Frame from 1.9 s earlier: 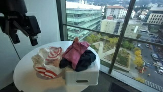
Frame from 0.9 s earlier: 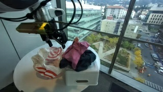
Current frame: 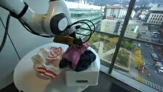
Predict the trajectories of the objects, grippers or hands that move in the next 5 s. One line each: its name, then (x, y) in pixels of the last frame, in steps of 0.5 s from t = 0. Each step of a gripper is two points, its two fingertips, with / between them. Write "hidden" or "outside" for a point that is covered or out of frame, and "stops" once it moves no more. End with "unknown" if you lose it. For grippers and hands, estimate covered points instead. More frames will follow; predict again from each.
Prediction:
pink cloth: (76, 53) (76, 54) (68, 51) (60, 47) (52, 45) (51, 43) (65, 34) (72, 34) (79, 34) (62, 22) (44, 11)
dark navy garment: (79, 61) (79, 61) (77, 59) (75, 57) (73, 56) (70, 55) (73, 53) (75, 53) (78, 54) (65, 44) (52, 34)
gripper: (80, 48)/(70, 47) (80, 51)/(76, 50) (74, 46)/(73, 46) (65, 39)/(63, 39) (55, 40)/(53, 40) (53, 37)/(51, 38) (66, 26)/(64, 27) (83, 34)/(81, 35) (80, 26)/(78, 28) (60, 6)/(58, 8) outside

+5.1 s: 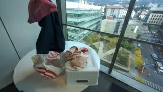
pink cloth: (41, 10) (44, 22) (35, 29) (34, 39) (39, 51) (44, 64) (45, 67) (47, 69) (47, 68) (40, 67) (37, 66)
dark navy garment: (50, 33) (52, 44) (46, 51) (44, 58) (45, 66) (46, 74) (46, 76) (46, 76) (46, 76) (42, 74) (40, 72)
white and red plastic bag: (48, 62) (48, 63) (49, 64) (49, 64) (49, 65) (48, 65) (48, 66) (47, 66) (46, 66) (42, 66) (39, 65)
gripper: outside (47, 16)/(45, 17) (38, 22)/(36, 23) (32, 25)/(30, 25) (44, 41)/(41, 41) (48, 57)/(46, 57) (48, 63)/(46, 63) (47, 62)/(45, 62) (53, 66)/(51, 66) (43, 62)/(42, 62) (41, 65)/(39, 65)

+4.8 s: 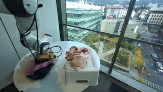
pink cloth: (36, 66) (37, 66) (38, 65) (38, 65) (37, 66) (36, 66) (36, 66) (36, 67) (37, 67) (37, 65) (34, 62)
dark navy garment: (40, 72) (40, 72) (40, 72) (40, 72) (40, 72) (39, 73) (39, 73) (39, 73) (39, 73) (40, 71) (40, 67)
gripper: (41, 65)/(39, 66) (43, 64)/(37, 63) (44, 61)/(35, 59) (46, 64)/(36, 61) (47, 68)/(38, 65) (46, 71)/(37, 69) (50, 72)/(40, 70) (50, 73)/(41, 72) (47, 72)/(44, 72) (46, 68)/(45, 67) (41, 57)/(40, 57)

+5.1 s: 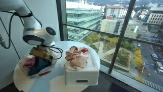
pink cloth: (33, 61) (29, 61) (31, 61) (33, 62) (36, 63) (39, 63) (41, 63) stops
dark navy garment: (40, 65) (37, 65) (38, 65) (39, 65) (42, 66) (45, 68) (47, 69) stops
white and red plastic bag: (38, 64) (37, 63) (38, 63) (39, 64) (42, 64) (46, 65) (48, 66) stops
gripper: (38, 56)/(37, 56) (34, 58)/(33, 58) (37, 62)/(36, 62) (40, 63)/(40, 63) (49, 64)/(48, 64) (51, 66)/(49, 66) (52, 61)/(45, 60) (57, 51)/(48, 50) (70, 47)/(61, 46) (80, 47)/(71, 46) (75, 51)/(68, 49)

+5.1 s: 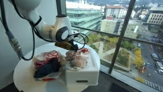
peach printed shirt: (77, 57) (77, 57) (77, 56) (79, 52) (80, 39) (76, 35) (77, 40) (80, 50) (80, 58) (81, 61) (81, 61)
off-white cloth: (74, 64) (74, 64) (73, 64) (73, 59) (73, 46) (69, 48) (69, 52) (70, 59) (70, 63) (71, 64) (71, 64)
gripper: (75, 52)/(68, 50) (75, 55)/(69, 53) (73, 53)/(71, 53) (78, 44)/(77, 44) (77, 27)/(76, 27) (73, 26)/(71, 26) (74, 27)/(72, 28) (79, 43)/(77, 43) (77, 52)/(74, 51) (78, 54)/(71, 52) (79, 52)/(74, 51)

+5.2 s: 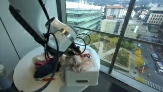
peach printed shirt: (81, 61) (80, 58) (75, 45) (60, 44) (46, 42) (45, 51) (45, 61) (46, 65) (48, 68) (48, 66) (48, 64)
off-white cloth: (71, 64) (71, 64) (73, 63) stops
gripper: (78, 52)/(75, 51) (78, 45)/(77, 45) (70, 27)/(70, 27) (47, 18)/(46, 18) (40, 22)/(39, 22) (41, 36)/(39, 36) (39, 41)/(38, 41) (46, 54)/(46, 54) (45, 66)/(45, 65) (45, 67)/(45, 67) (46, 61)/(45, 61)

